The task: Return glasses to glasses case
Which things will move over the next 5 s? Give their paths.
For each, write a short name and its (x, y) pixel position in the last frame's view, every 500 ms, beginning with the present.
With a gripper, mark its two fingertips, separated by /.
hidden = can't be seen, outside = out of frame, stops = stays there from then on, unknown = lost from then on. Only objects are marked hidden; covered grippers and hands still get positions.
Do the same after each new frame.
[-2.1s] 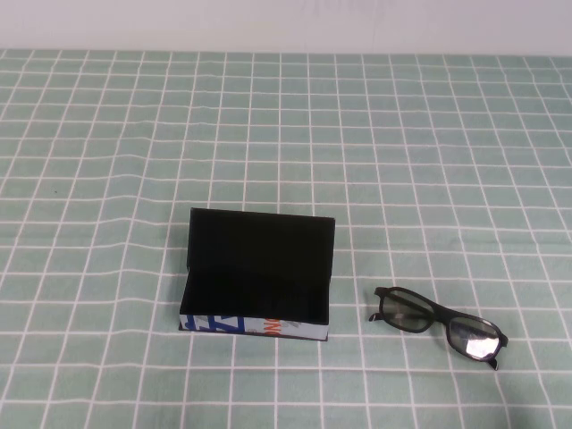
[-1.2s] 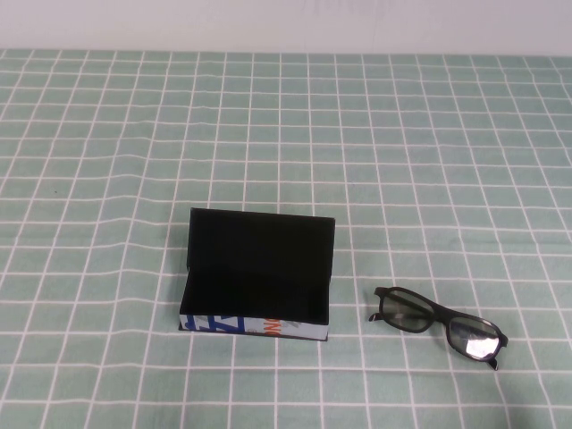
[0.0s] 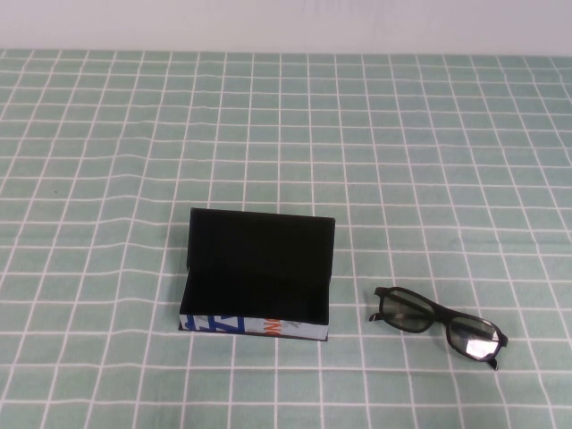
black sunglasses: (439, 324) (439, 324) (439, 324) (439, 324) (439, 324) (439, 324) (439, 324) (439, 324) (439, 324) (442, 328) (444, 293)
robot's right gripper: outside outside outside outside outside (489, 313)/(497, 300) (423, 326)/(448, 286) (420, 331)/(437, 291) (421, 343)/(434, 306) (433, 336)/(437, 324) (439, 304)/(443, 295)

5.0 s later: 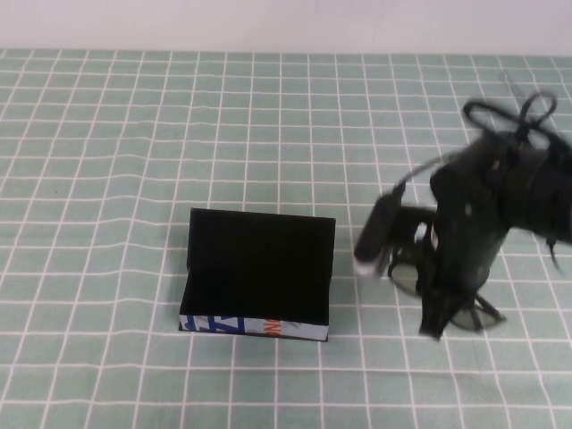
black sunglasses: (444, 293) (383, 228) (315, 274) (279, 281) (257, 275) (256, 288) (255, 292) (253, 298) (253, 308) (252, 298) (252, 298)
robot's right gripper: (439, 304)/(443, 295) (389, 220)/(392, 213) (309, 285)/(310, 277) (262, 279)/(263, 271) (257, 275)/(256, 267) (258, 291)/(257, 284) (262, 297)/(260, 282) (268, 284)/(267, 267) (322, 186)/(322, 186) (496, 119)/(496, 119) outside

